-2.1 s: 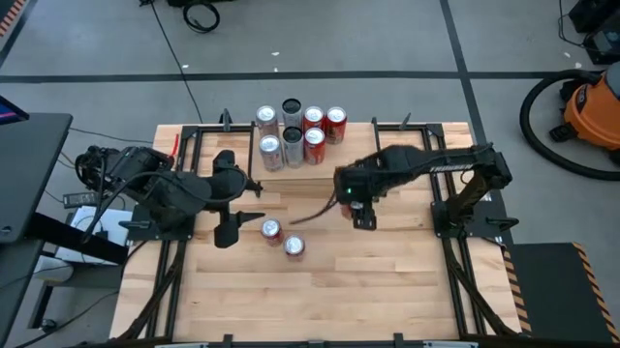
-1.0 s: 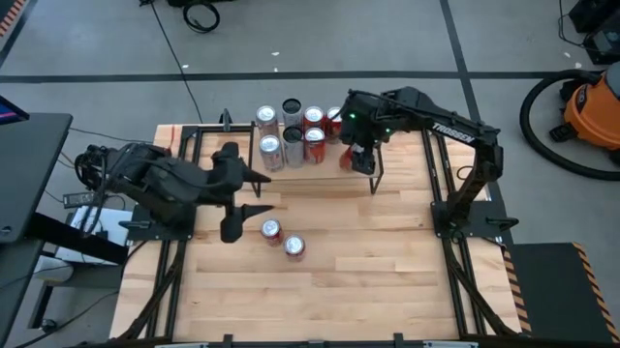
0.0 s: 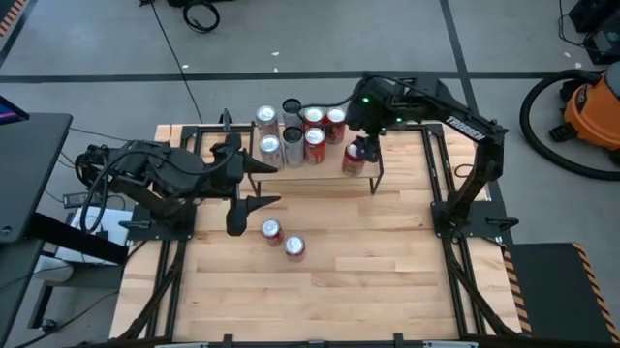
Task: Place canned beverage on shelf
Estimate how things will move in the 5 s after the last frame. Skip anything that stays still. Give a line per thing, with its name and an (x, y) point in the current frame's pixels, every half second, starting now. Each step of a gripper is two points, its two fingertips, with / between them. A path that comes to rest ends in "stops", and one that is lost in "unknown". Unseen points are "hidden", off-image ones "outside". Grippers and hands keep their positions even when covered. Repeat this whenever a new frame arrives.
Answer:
red soda can: (355, 159) (355, 159) (355, 159) (342, 156) (336, 153) (335, 149) stops
robot's left gripper: (278, 171)/(281, 197) (278, 172)/(281, 197) (277, 172)/(280, 197) (277, 172)/(280, 197) (276, 172)/(280, 197) (276, 173)/(279, 198) (276, 173)/(279, 198) (264, 181)/(268, 204) (254, 212)/(256, 235) (254, 230)/(255, 247) (249, 240)/(250, 255)
robot's right gripper: (351, 145)/(354, 128) (374, 157)/(378, 141) (365, 169)/(370, 156) (349, 162)/(352, 154) (345, 168)/(348, 160) (337, 167)/(342, 161) (338, 160)/(343, 155) (339, 166)/(343, 161) (326, 209)/(328, 200) (306, 248)/(308, 238) (293, 265)/(294, 251)

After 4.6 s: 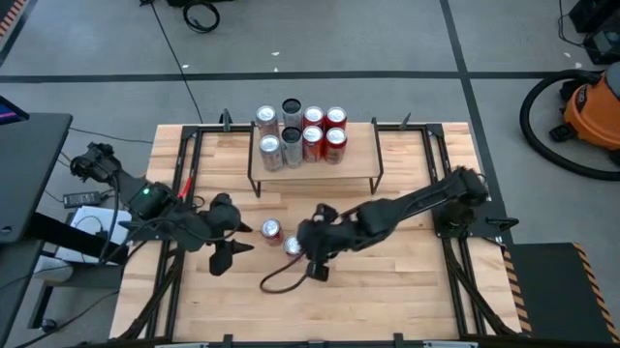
red soda can: (294, 248) hidden hidden hidden hidden hidden hidden (365, 128) (362, 121) (357, 126) (358, 126)
robot's left gripper: (252, 232)/(254, 248) (248, 242)/(249, 256) (246, 226)/(247, 242) (241, 223)/(242, 238) (241, 223)/(242, 238) (242, 220)/(243, 236) (248, 219)/(250, 234) (260, 184)/(265, 197) (262, 165)/(269, 177) stops
robot's right gripper: (301, 250)/(303, 241) (293, 265)/(293, 247) (291, 258)/(292, 234) (290, 256)/(293, 234) (291, 251)/(294, 232) (320, 228)/(325, 209) (348, 182)/(356, 164) (359, 128)/(366, 111) (353, 122)/(359, 107) (350, 127)/(356, 112) (353, 130)/(361, 113)

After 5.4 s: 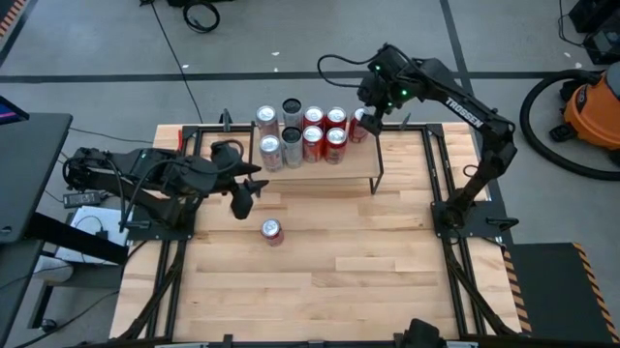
red soda can: (272, 232) (272, 232) (272, 232) (274, 232) (282, 230) (297, 231) (313, 232) hidden hidden hidden (336, 210)
robot's left gripper: (262, 169)/(268, 181) (253, 205)/(258, 217) (244, 229)/(248, 242) (254, 226)/(257, 238) (265, 222)/(268, 233) (284, 227)/(287, 238) (301, 230)/(304, 240) (299, 230)/(302, 240) (286, 226)/(289, 237) stops
robot's right gripper: (357, 126)/(365, 107) (356, 134)/(363, 113) (334, 178)/(339, 155) (330, 221)/(333, 200) (319, 235)/(322, 214) (316, 235)/(318, 214) (309, 233)/(311, 212) (308, 239)/(309, 218) (310, 241)/(311, 221) (313, 246)/(313, 227) (328, 216)/(327, 197)

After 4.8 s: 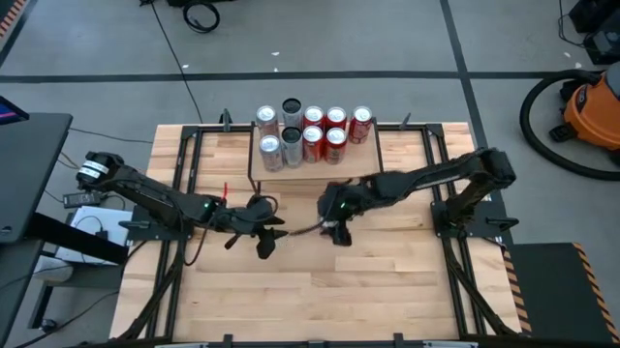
red soda can: (329, 224) (347, 188) (360, 161) (363, 152) stops
robot's left gripper: (285, 223)/(288, 233) (290, 221)/(293, 231) (291, 217)/(294, 226) (292, 208)/(296, 216) (292, 208)/(296, 217) (290, 204)/(294, 213) (294, 195)/(297, 204) (284, 186)/(288, 197) (276, 188)/(279, 199) stops
robot's right gripper: (320, 234)/(319, 215) (340, 187)/(341, 167) (353, 166)/(355, 148) (354, 158)/(356, 140) (353, 157)/(357, 137) (357, 152)/(363, 130) (351, 141)/(359, 119) (328, 150)/(335, 126) (308, 157)/(312, 132) (308, 162)/(311, 139) (309, 169)/(311, 146)

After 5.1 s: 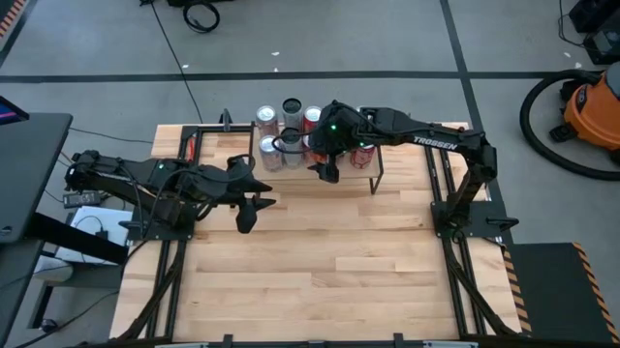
robot's right gripper: (309, 169)/(311, 145) (310, 161)/(313, 138) (309, 149)/(314, 126) (308, 151)/(312, 129) (308, 156)/(312, 133) (306, 154)/(310, 131) (330, 146)/(335, 123) (351, 158)/(355, 134) (362, 165)/(365, 140) (366, 177)/(369, 156) (361, 184)/(365, 164)

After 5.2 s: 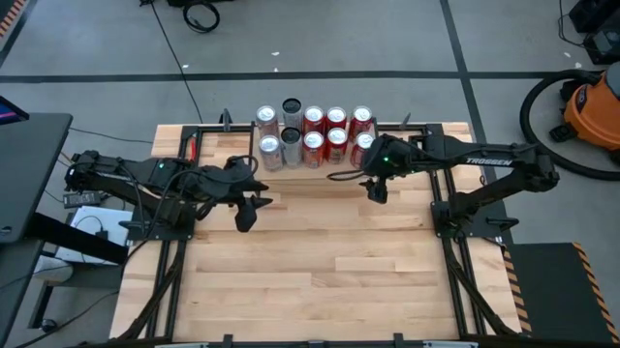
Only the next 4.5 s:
robot's left gripper: (269, 189)/(273, 200) (269, 189)/(273, 200) (269, 189)/(273, 200) (263, 186)/(269, 197) (277, 177)/(283, 187) (283, 170)/(290, 180) (281, 162)/(288, 171) (279, 160)/(286, 169) (286, 168)/(293, 177) (294, 167)/(301, 176)
robot's right gripper: (359, 184)/(363, 165) (358, 179)/(363, 161) (357, 179)/(362, 161) (352, 180)/(358, 161) (351, 181)/(357, 163) (349, 181)/(355, 162) stops

